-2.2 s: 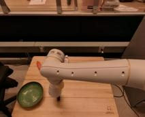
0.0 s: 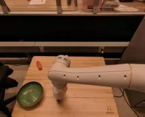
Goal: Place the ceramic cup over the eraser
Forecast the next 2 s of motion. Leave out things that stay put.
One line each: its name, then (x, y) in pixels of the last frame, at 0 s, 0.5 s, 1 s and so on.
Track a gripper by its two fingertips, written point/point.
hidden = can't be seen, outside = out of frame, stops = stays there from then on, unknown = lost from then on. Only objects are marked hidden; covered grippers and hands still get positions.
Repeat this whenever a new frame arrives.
robot's right gripper: (60, 91)/(58, 89) (61, 91)/(59, 89) (61, 91)/(59, 89) (65, 95)/(54, 86) (66, 96)/(53, 85)

